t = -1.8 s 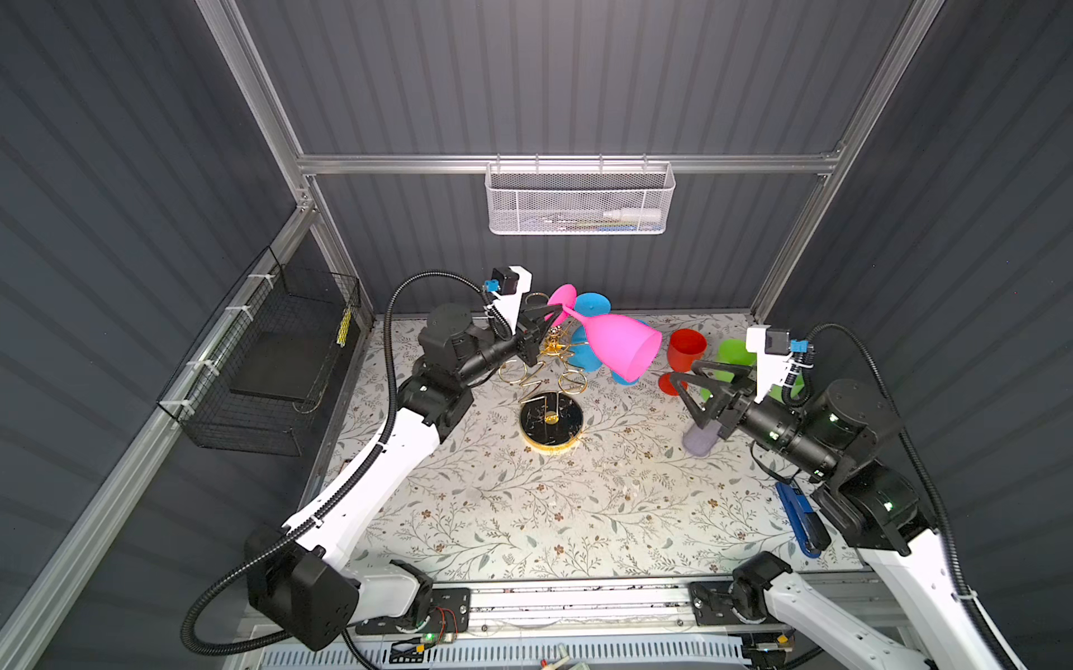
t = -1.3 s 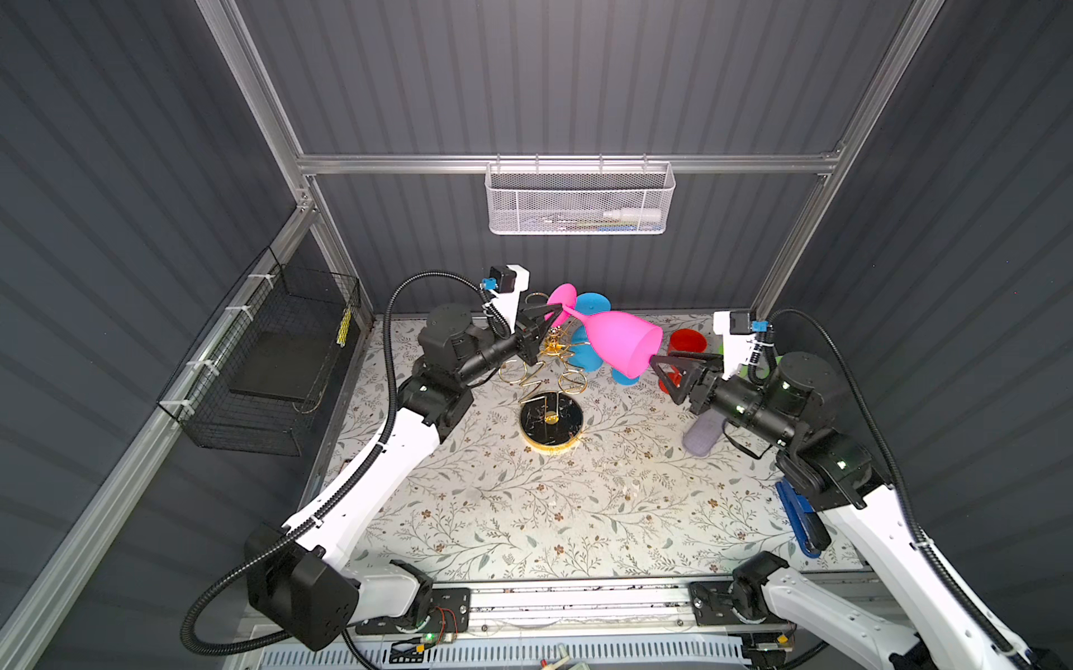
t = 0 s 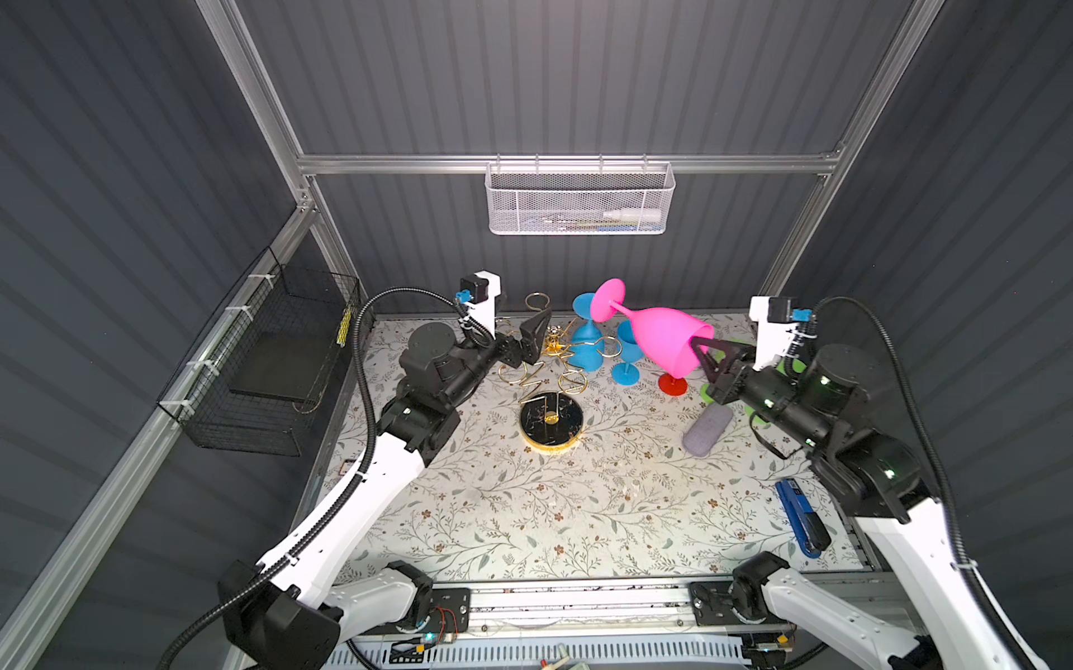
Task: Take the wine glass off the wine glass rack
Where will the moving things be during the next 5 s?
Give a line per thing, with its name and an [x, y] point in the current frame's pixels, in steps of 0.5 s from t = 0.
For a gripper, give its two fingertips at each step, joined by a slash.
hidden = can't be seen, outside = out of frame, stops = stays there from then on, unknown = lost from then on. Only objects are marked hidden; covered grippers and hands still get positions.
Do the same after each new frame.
pink plastic wine glass: [657, 332] [661, 365] [666, 399] [650, 392] stops
robot's left gripper: [506, 295]/[549, 311] [433, 314]/[482, 315] [422, 329]/[472, 329] stops
robot's right gripper: [694, 340]/[694, 340] [735, 386]/[736, 386] [693, 392]/[693, 392] [674, 380]/[675, 380] [666, 383]/[668, 383] [661, 383]/[670, 381] [660, 351]/[684, 349] [630, 318]/[646, 322] [609, 305]/[622, 311] [602, 306]/[608, 309] [602, 304]/[603, 305]

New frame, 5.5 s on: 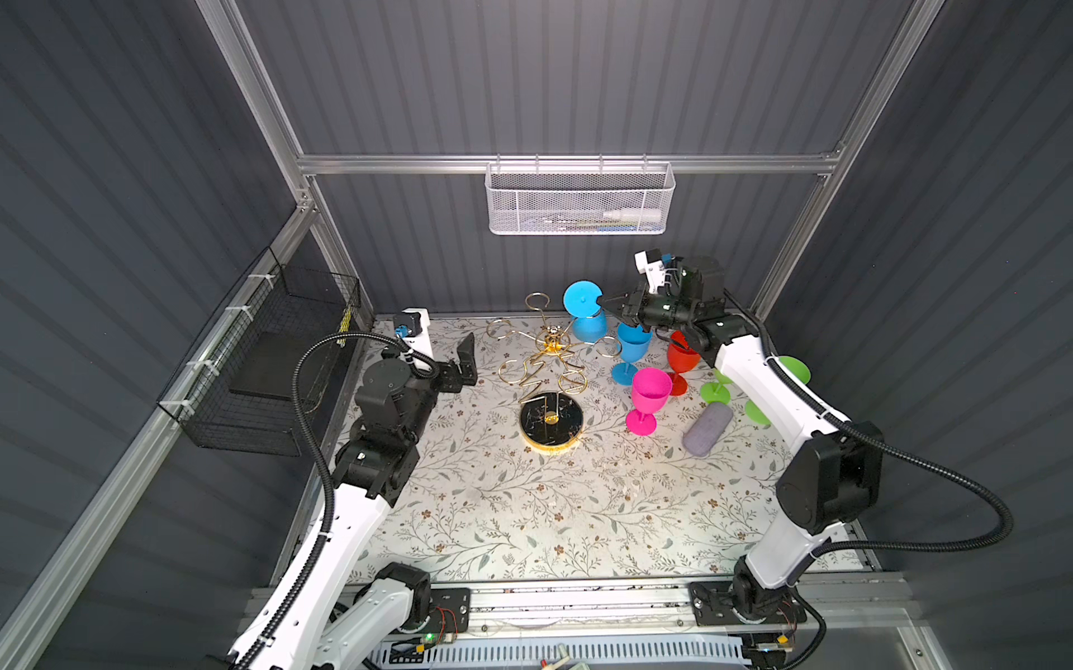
blue plastic wine glass: [587, 313] [587, 320] [588, 326] [606, 319] [637, 303] [653, 291] [614, 296] [591, 300] stops
robot's left gripper: [420, 334]/[472, 336] [419, 334]/[471, 336] [420, 334]/[471, 337] [420, 334]/[471, 335] [484, 304]/[511, 313] [549, 297]/[555, 308] [571, 307]/[570, 319] [576, 317]/[576, 320] [577, 307]/[577, 307] stops
robot's right gripper: [599, 299]/[599, 300] [597, 309]/[597, 309] [603, 313]/[603, 313] [617, 314]/[617, 314] [663, 300]/[663, 300] [669, 302]/[669, 301] [617, 310]/[617, 310] [601, 313]/[601, 313] [613, 333]/[629, 320] [627, 350]/[667, 313] [591, 334]/[628, 295]

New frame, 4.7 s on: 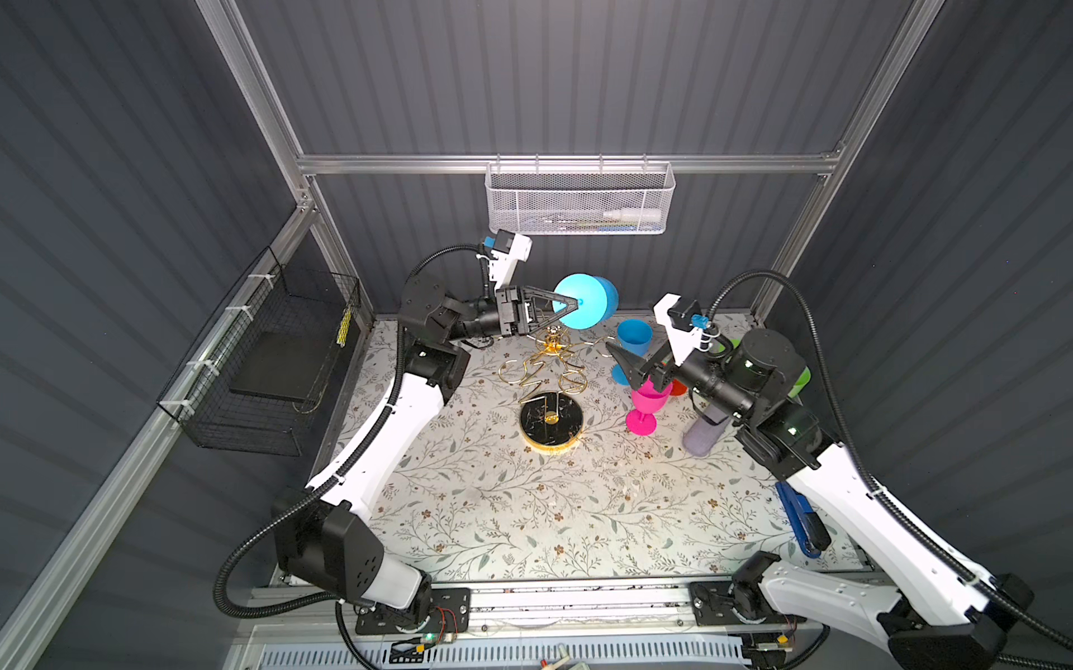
blue plastic wine glass: [588, 300] [587, 299] [588, 298] [593, 295] [628, 317] [642, 366] [624, 393] [606, 398] [606, 396] [616, 375] [618, 365]
robot's left gripper: [576, 304]/[576, 304] [576, 303]/[576, 303] [575, 300]/[575, 300] [576, 299]/[573, 297] [553, 293]/[559, 303] [569, 313]/[582, 344] [574, 324]/[585, 355] [583, 336]/[589, 360] [581, 345]/[582, 347] [572, 333]/[573, 334] [569, 327]/[570, 328]
robot's right gripper: [609, 342]/[649, 303] [582, 326]/[620, 287] [574, 311]/[612, 274] [577, 310]/[608, 280] [615, 334]/[646, 307] [630, 396]/[656, 377] [608, 412]/[631, 396] [590, 416]/[612, 400] [594, 410]/[617, 396] [629, 400]/[657, 378] [660, 389]/[683, 377]

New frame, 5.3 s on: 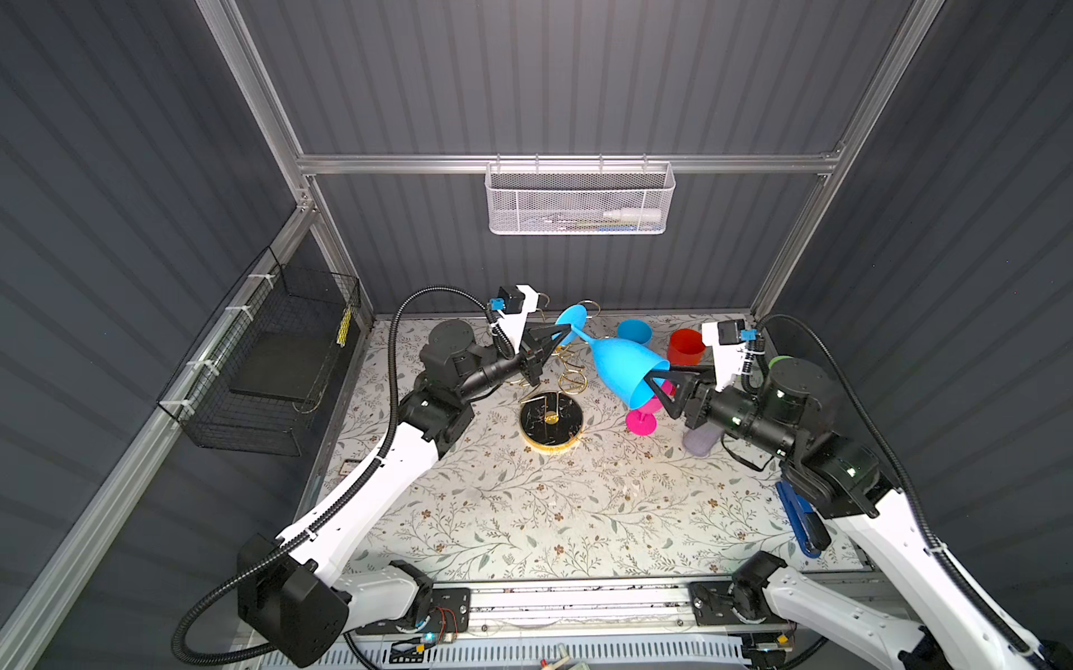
blue plastic wine glass: [617, 362] [619, 358] [644, 353] [661, 419] [650, 456] [637, 455] [623, 454] stops
robot's left gripper: [569, 327]/[570, 328] [566, 324]/[570, 328] [531, 311]/[566, 334] [442, 313]/[490, 316] [417, 325]/[466, 322] [412, 329]/[463, 327] [410, 328]/[462, 328] [409, 329]/[460, 328] [407, 333]/[459, 332] [409, 386]/[456, 382] [401, 427]/[445, 420]
robot's right gripper: [646, 373]/[662, 367] [649, 365]/[649, 365] [677, 365]/[677, 364] [690, 418]/[691, 418] [676, 452]/[676, 452] [654, 452]/[654, 452] [640, 443]/[641, 443] [626, 436]/[639, 431] [649, 409]/[681, 402] [690, 395]/[732, 397] [699, 399]/[743, 404]

